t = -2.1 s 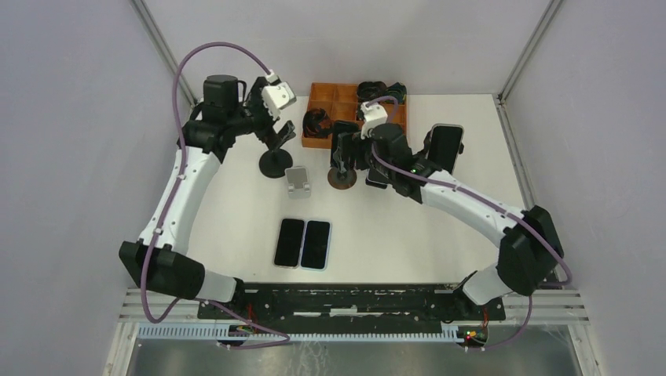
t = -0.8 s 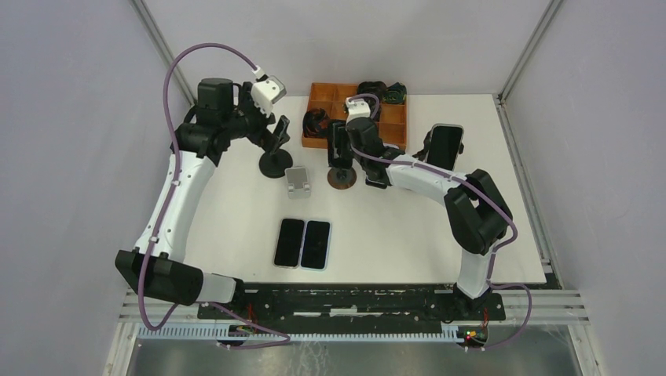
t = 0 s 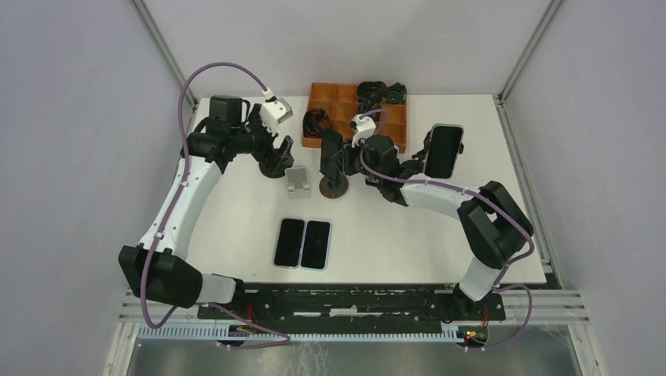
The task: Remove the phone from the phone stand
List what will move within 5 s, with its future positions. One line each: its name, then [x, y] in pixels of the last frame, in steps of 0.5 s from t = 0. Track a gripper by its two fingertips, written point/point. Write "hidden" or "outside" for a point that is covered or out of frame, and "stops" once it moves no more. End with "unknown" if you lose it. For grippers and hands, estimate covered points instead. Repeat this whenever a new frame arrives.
black phone with dark case: [332, 154] [328, 173] [327, 182] [325, 185] [315, 182] [312, 174] [320, 178] [331, 184] [350, 186] [356, 228] [351, 245]
grey phone stand with round wooden base: [333, 171] [325, 194] [315, 205] [311, 212] [304, 209] [300, 202] [299, 202] [297, 204] [297, 196] [296, 186] [296, 185]
robot's left gripper: [275, 138]/[293, 159] [282, 155]/[295, 178] [294, 182]/[296, 210] [304, 193]/[302, 219] [306, 201]/[303, 221] [304, 210]/[304, 210] [301, 210]/[301, 210] [301, 211]/[301, 211] [299, 202]/[299, 202] [295, 190]/[295, 190] [295, 189]/[295, 189]
robot's right gripper: [332, 157]/[336, 156] [332, 177]/[334, 176] [331, 184]/[332, 182] [330, 187]/[330, 185] [317, 185]/[316, 182] [316, 175]/[316, 173] [314, 174]/[314, 171] [323, 176]/[323, 174] [343, 178]/[343, 177] [347, 223]/[349, 223] [342, 242]/[347, 242]

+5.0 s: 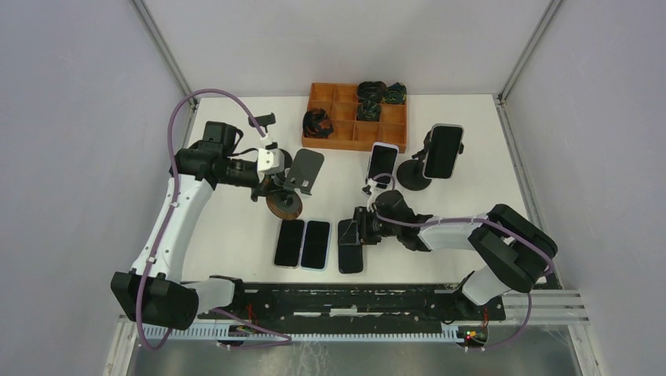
black phone with dark case: [351, 246] [350, 245] [339, 245] stops
grey phone stand with round wooden base: [296, 185] [296, 185] [295, 183] [293, 188] [292, 198] [304, 203] [320, 205] [329, 206] [334, 194] [335, 174] [332, 167]
robot's left gripper: [295, 190]/[295, 190] [295, 190]/[295, 190] [295, 189]/[295, 189] [295, 192]/[295, 192] [294, 202]/[294, 202] [297, 188]/[291, 219] [298, 172]/[296, 204] [320, 168]/[320, 188] [326, 182]/[326, 182] [338, 157]/[338, 157] [331, 148]/[332, 155]
robot's right gripper: [340, 241]/[348, 241] [349, 236]/[372, 234] [333, 245]/[351, 240] [323, 217]/[339, 204] [305, 185]/[312, 175] [313, 180]/[313, 180] [326, 184]/[326, 184] [323, 190]/[323, 190] [326, 192]/[336, 171] [368, 198]/[389, 179] [388, 217]/[411, 203]

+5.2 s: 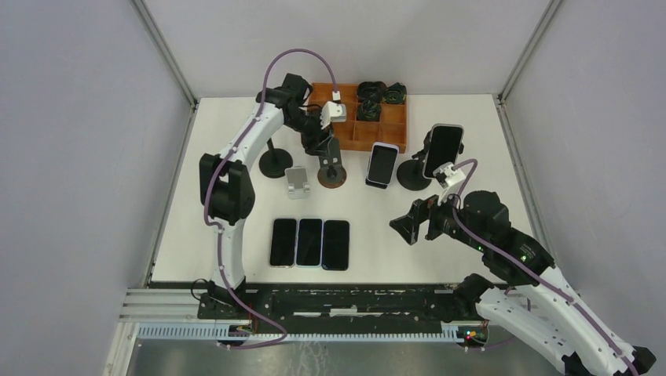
phone with lavender case: [382, 164] [382, 164] [382, 164] [383, 164] [384, 163] [387, 162] [389, 163] [382, 168] [368, 178] [355, 192] [350, 197]
black folding phone stand: [379, 173] [379, 173] [379, 173] [379, 173] [380, 173] [384, 172] [386, 172] [378, 178] [363, 189] [350, 206] [344, 213]
robot's left gripper: [329, 141]/[331, 156] [330, 116]/[339, 140] [354, 148]/[367, 165] [366, 159]/[374, 168] [376, 162]/[379, 166] [377, 162]/[384, 171] [380, 166]/[384, 172] [379, 170]/[380, 172] [361, 183]/[362, 185] [344, 201]/[344, 203] [341, 202]/[341, 205]
robot's right gripper: [390, 221]/[415, 208] [387, 217]/[413, 204] [392, 212]/[418, 200] [392, 201]/[418, 191] [391, 196]/[414, 185] [388, 201]/[409, 189] [390, 200]/[409, 189] [388, 202]/[404, 193] [381, 209]/[396, 201] [367, 208]/[378, 199] [355, 208]/[361, 200]

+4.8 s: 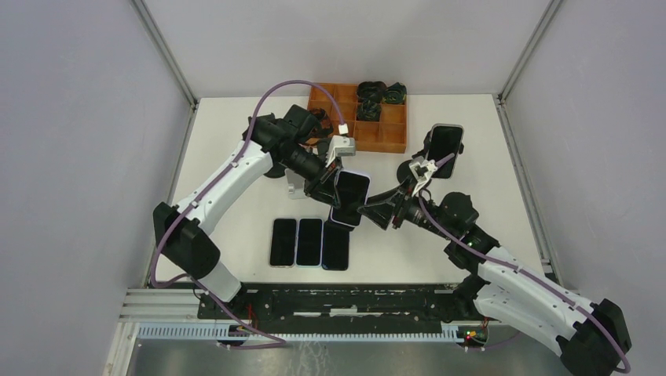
phone with lavender case: [350, 197] [351, 196] [351, 201] [354, 219] [344, 218] [342, 206] [342, 198] [347, 201] [354, 208] [365, 223] [364, 245]
black folding phone stand: [343, 213] [346, 212] [346, 219] [345, 235] [334, 235] [332, 225] [330, 219] [328, 218] [325, 218] [320, 214] [318, 213]
robot's left gripper: [340, 203]/[341, 205] [342, 201]/[342, 203] [344, 188]/[343, 211] [335, 188]/[328, 218] [339, 194]/[331, 218] [337, 200]/[333, 215] [334, 205]/[333, 207] [331, 205]/[331, 207] [326, 205]/[326, 207] [319, 199]/[319, 201] [317, 197]/[316, 199]
robot's right gripper: [358, 208]/[365, 200] [350, 208]/[354, 202] [350, 214]/[351, 212] [354, 230]/[353, 227] [343, 229]/[342, 226] [339, 219]/[338, 216] [339, 208]/[339, 206] [342, 209]/[342, 204] [341, 209]/[341, 206] [357, 222]/[357, 220] [357, 248]/[359, 247]

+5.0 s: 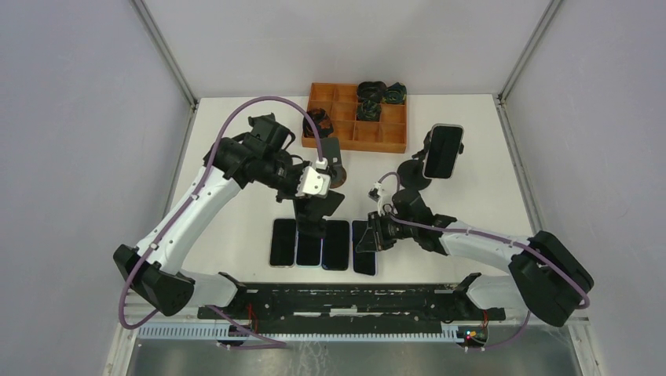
black folding phone stand: [317, 213] [317, 212] [318, 212] [318, 212] [322, 210] [324, 215] [325, 222] [335, 219] [345, 219] [347, 222] [349, 224]
robot's left gripper: [317, 197]/[316, 199] [318, 197]/[317, 199] [318, 198]/[318, 199] [318, 198]/[318, 200] [322, 197]/[322, 198] [321, 200]/[321, 202] [322, 203]/[321, 205] [315, 185]/[309, 217] [331, 184]/[327, 202] [336, 202]/[335, 206] [336, 208]/[335, 208]
robot's right gripper: [357, 248]/[359, 247] [356, 236]/[374, 231] [361, 238]/[382, 233] [353, 243]/[371, 236] [339, 223]/[345, 210] [330, 211]/[331, 204] [330, 214]/[330, 214] [342, 212]/[342, 212] [350, 218]/[350, 218] stops

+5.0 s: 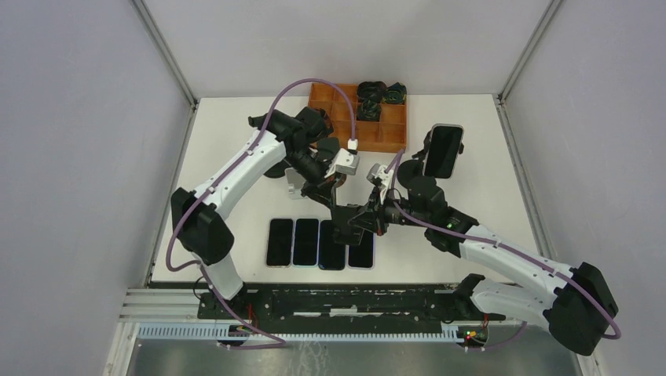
black folding phone stand: [349, 224] [352, 217] [361, 196] [363, 178] [364, 172] stops
phone with clear case: [443, 152] [443, 152] [443, 152] [443, 152] [442, 151] [440, 150] [436, 149] [430, 146] [417, 148] [405, 153] [388, 163]
black clamp phone stand with round base: [425, 164] [425, 164] [425, 164] [425, 164] [424, 164] [423, 164] [423, 164] [426, 162] [408, 170] [387, 179] [360, 188]
robot's left gripper: [336, 208]/[335, 208] [342, 207]/[340, 211] [351, 188]/[350, 191] [356, 173]/[356, 176] [360, 156]/[361, 178] [358, 130]/[362, 158] [349, 134]/[355, 162] [346, 147]/[351, 174] [342, 148]/[348, 177] [345, 166]/[347, 194] [358, 151]/[355, 181]
robot's right gripper: [349, 220]/[349, 220] [352, 213]/[352, 212] [364, 202]/[383, 184] [390, 162]/[419, 147] [409, 134]/[442, 126] [446, 134]/[479, 134] [431, 132]/[457, 130] [433, 133]/[436, 132] [426, 135]/[429, 135] [421, 132]/[423, 132] [401, 145]/[400, 144]

